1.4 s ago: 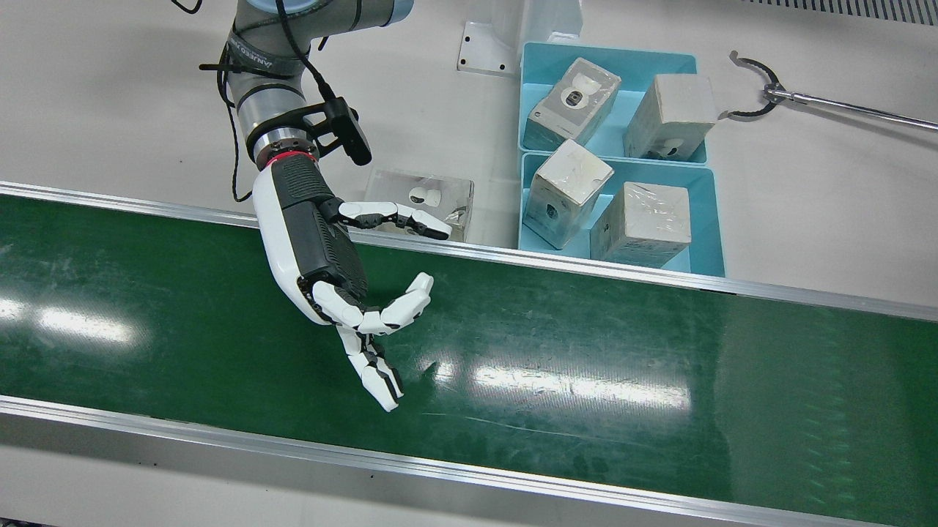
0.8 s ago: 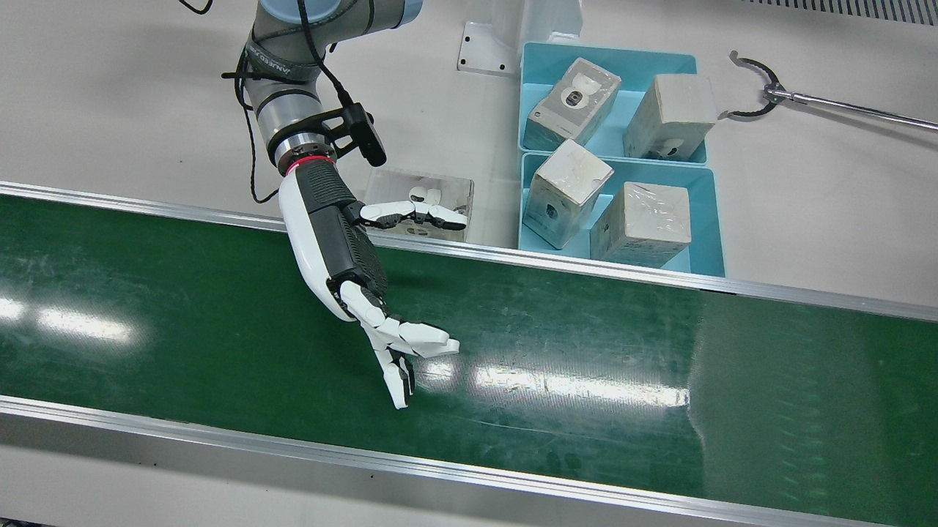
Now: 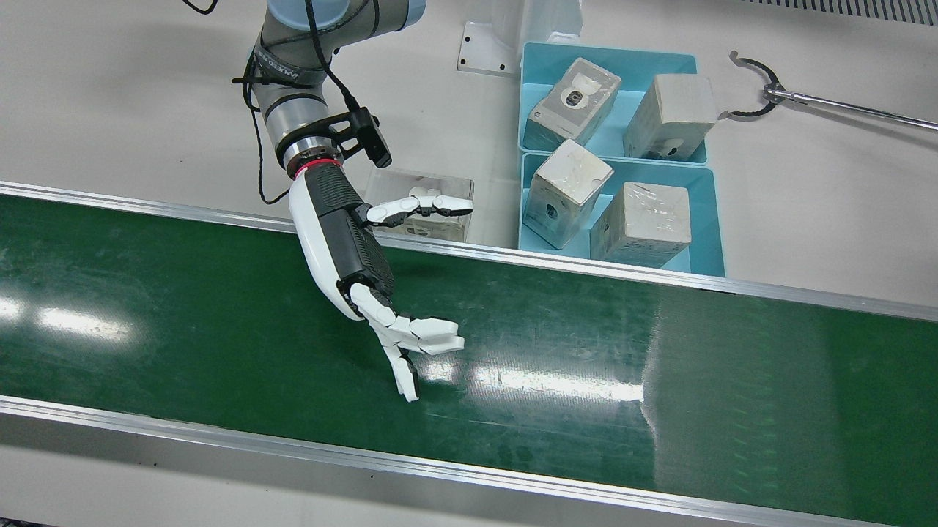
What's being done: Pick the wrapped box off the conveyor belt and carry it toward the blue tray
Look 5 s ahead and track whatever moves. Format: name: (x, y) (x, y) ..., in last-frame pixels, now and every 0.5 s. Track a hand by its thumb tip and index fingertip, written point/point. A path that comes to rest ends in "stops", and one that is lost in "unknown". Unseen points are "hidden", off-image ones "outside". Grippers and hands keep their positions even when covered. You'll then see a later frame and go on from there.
black and white five-fingered robot hand: (472, 206)/(462, 341) (475, 199)/(455, 305) (479, 192)/(449, 270) (482, 185)/(443, 234) (350, 155)/(294, 207) (213, 124)/(139, 180) (150, 130)/(80, 190) (113, 149)/(53, 214) (77, 168)/(26, 238) (85, 170)/(37, 239) (98, 170)/(52, 237)

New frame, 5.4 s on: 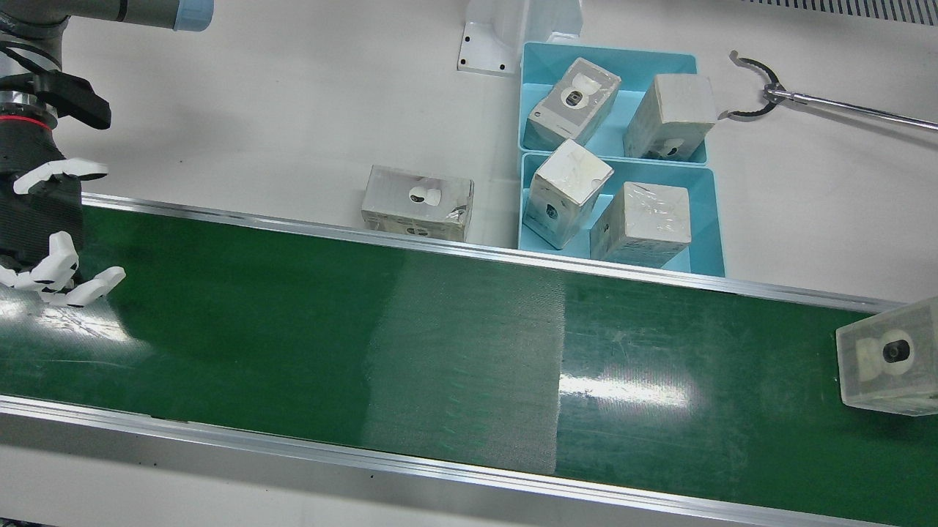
plastic-wrapped box: (929, 353) (906, 349) (884, 345) (861, 341) (835, 336) (806, 332) (777, 327) (747, 323) (716, 319) (686, 315) (656, 311)
metal reacher tool with claw: (828, 100) (828, 100) (828, 100) (828, 100) (828, 100) (828, 100) (828, 100) (828, 100) (828, 100) (830, 89) (835, 67)
black and white five-fingered robot hand: (107, 170)/(63, 236) (115, 160)/(73, 234) (123, 150)/(83, 232) (144, 148)/(99, 232) (188, 164)/(136, 252) (235, 185)/(197, 302) (287, 191)/(257, 330) (337, 184)/(311, 338) (346, 180)/(321, 339) (350, 181)/(327, 338) (350, 186)/(328, 335)

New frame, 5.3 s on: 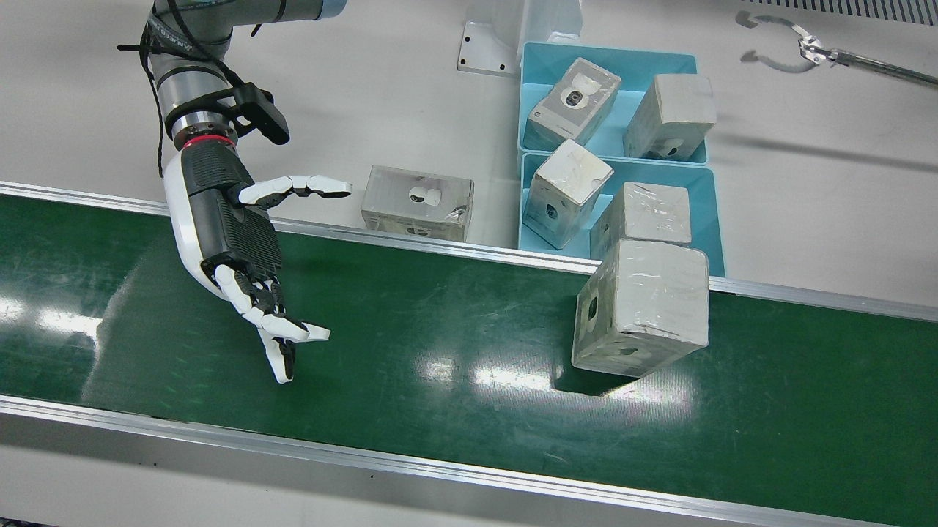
plastic-wrapped box: (640, 309) (613, 305) (584, 301) (554, 296) (524, 292) (493, 288) (462, 284) (443, 272) (436, 253) (477, 213) (539, 164)
plastic-wrapped box with printed text: (640, 227) (643, 230) (663, 193) (697, 128) (720, 75) (689, 85) (657, 96) (642, 101) stops
white plastic-wrapped box: (566, 193) (566, 193) (566, 193) (566, 193) (566, 193) (566, 193) (566, 193) (564, 192) (560, 190) (597, 147) (652, 88)
plastic-wrapped box: (670, 119) (670, 119) (669, 117) (667, 114) (666, 110) (667, 99) (668, 88) stops
metal reacher tool with claw: (837, 56) (810, 173) (807, 185) (821, 121) (831, 70) (818, 85) (806, 100) (784, 137) (752, 195) (765, 156) (796, 77)
black and white five-fingered robot hand: (350, 189)/(328, 334) (349, 190)/(326, 335) (349, 191)/(326, 335) (349, 191)/(326, 334) (354, 193)/(333, 334) (389, 198)/(371, 336) (423, 203)/(410, 337) (431, 200)/(427, 318) (415, 190)/(425, 279) (462, 151)/(471, 238) (535, 100)/(536, 196)

